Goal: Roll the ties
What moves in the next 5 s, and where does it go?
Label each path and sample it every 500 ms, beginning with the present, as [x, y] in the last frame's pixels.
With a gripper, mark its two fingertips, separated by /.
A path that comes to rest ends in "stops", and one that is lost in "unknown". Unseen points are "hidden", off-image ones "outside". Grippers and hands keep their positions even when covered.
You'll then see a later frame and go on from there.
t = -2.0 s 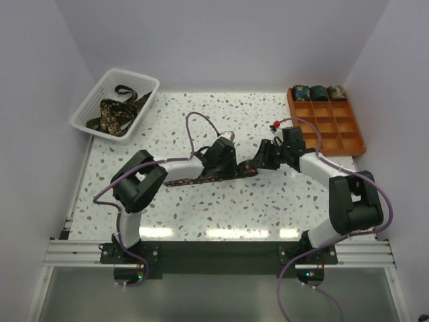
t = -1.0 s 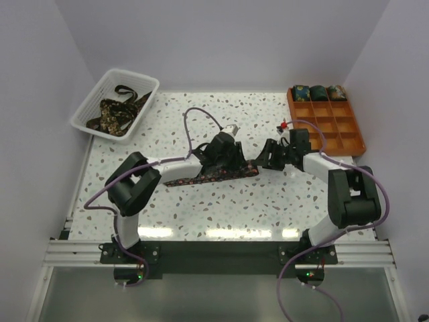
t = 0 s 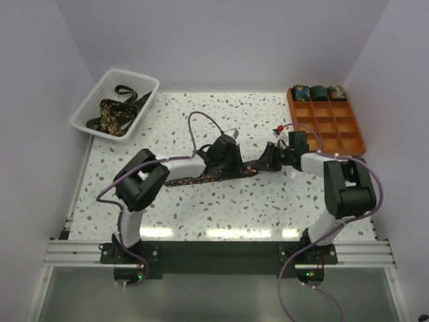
robot's left gripper: [242, 169]/[245, 169] [247, 170]/[250, 170] [238, 171]/[246, 169] [227, 169]/[235, 168] [240, 175]/[246, 175] [243, 174]/[250, 174] [216, 172]/[222, 172] [204, 175]/[210, 175] [203, 175]/[208, 175] stops
robot's right gripper: [253, 167]/[254, 167] [256, 166]/[257, 166] [255, 165]/[257, 165] [256, 165]/[258, 164] [251, 166]/[262, 164] [263, 164]/[274, 165] [246, 169]/[263, 162] [247, 171]/[262, 161] [255, 170]/[266, 161] [260, 170]/[269, 163] [247, 167]/[263, 157]

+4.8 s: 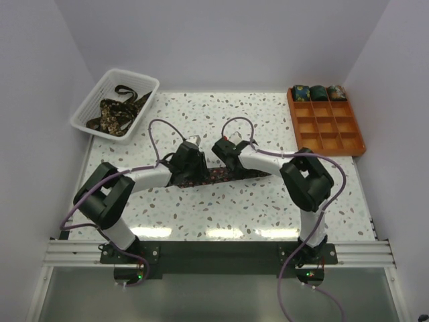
robot's left gripper: [202, 175]/[209, 174] [203, 173]/[211, 173] [208, 173]/[215, 172] [203, 164]/[208, 164] [203, 167]/[207, 167] [204, 165]/[205, 165] [203, 169]/[203, 169] stops
robot's right gripper: [253, 171]/[267, 161] [256, 160]/[275, 155] [255, 163]/[274, 157] [254, 169]/[271, 161] [255, 169]/[271, 160] [254, 169]/[271, 161] [255, 171]/[271, 162] [260, 170]/[274, 161] [264, 168]/[278, 160] [256, 163]/[272, 156] [283, 156]/[285, 156]

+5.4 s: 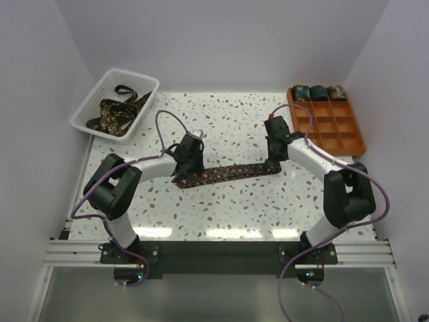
robot's left gripper: [203, 170]/[204, 170] [203, 170]/[204, 170] [232, 161]/[234, 161] [257, 168]/[259, 168] [275, 163]/[277, 163] [272, 165]/[273, 165] [262, 171]/[263, 171] [257, 171]/[258, 171] [256, 171]/[257, 171] [251, 169]/[254, 169] [246, 167]/[252, 167]
robot's right gripper: [276, 159]/[277, 159] [266, 162]/[266, 162] [259, 163]/[260, 163] [280, 151]/[283, 152] [285, 161]/[288, 162] [281, 163]/[283, 164] [278, 163]/[280, 164] [273, 163]/[275, 164] [267, 165]/[269, 165] [263, 166]/[265, 166] [262, 166]/[264, 167]

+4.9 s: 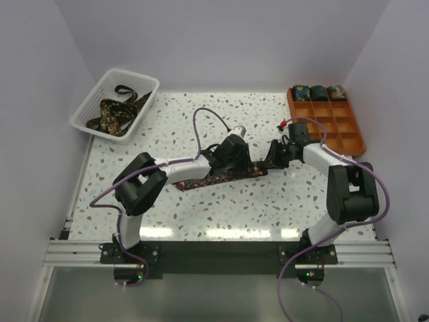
robot's left gripper: [247, 166]/[253, 166] [242, 166]/[254, 166] [245, 170]/[258, 169] [252, 171]/[264, 170] [263, 168]/[272, 167] [262, 171]/[272, 169] [254, 169]/[267, 167] [262, 142]/[271, 142] [264, 151]/[270, 152] [267, 156]/[272, 157] [257, 154]/[266, 154]
robot's right gripper: [262, 166]/[264, 167] [262, 166]/[264, 167] [262, 166]/[264, 167] [263, 166]/[266, 167] [273, 160]/[276, 161] [275, 160]/[280, 162] [283, 165]/[290, 167] [276, 185]/[277, 185] [272, 181]/[272, 181] [270, 177]/[270, 177] [271, 179]/[274, 180]

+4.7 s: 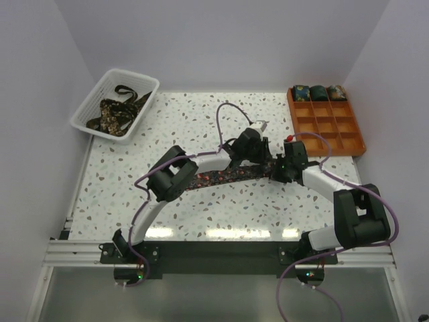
robot's left gripper: [266, 157]/[272, 158] [250, 143]/[259, 142] [260, 163]/[267, 163] [266, 169]/[270, 170] [264, 170]/[268, 170] [263, 172]/[266, 172] [262, 174]/[263, 174] [258, 176]/[259, 175] stops
robot's right gripper: [270, 177]/[270, 177] [275, 172]/[279, 173] [284, 163]/[289, 166] [282, 165]/[285, 167] [282, 163]/[285, 165] [281, 162]/[284, 164] [278, 163]/[280, 164] [272, 163]/[274, 164] [268, 161]/[273, 164] [268, 161]/[278, 165] [262, 168]/[273, 171]

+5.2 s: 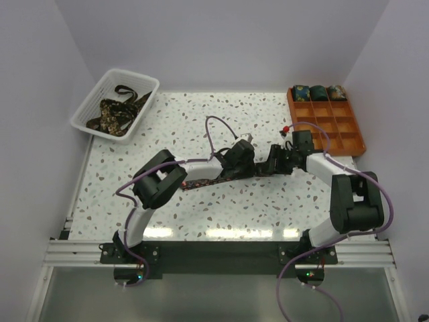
robot's left gripper: [256, 173]/[257, 173] [250, 173]/[253, 172] [203, 164]/[208, 164] [191, 173]/[194, 173] [191, 175]/[193, 175] [186, 186]/[188, 186] [187, 187]/[189, 187] [187, 187]/[188, 187] [188, 186]/[190, 186] [183, 190]/[188, 191] [189, 189]/[197, 191]
robot's right gripper: [263, 170]/[271, 171] [268, 168]/[271, 168] [272, 165]/[275, 165] [274, 164]/[276, 164] [275, 160]/[277, 160] [276, 166]/[279, 166] [273, 165]/[275, 165] [274, 164]/[277, 164] [277, 163]/[280, 164] [276, 169]/[279, 169] [275, 169]/[278, 169]

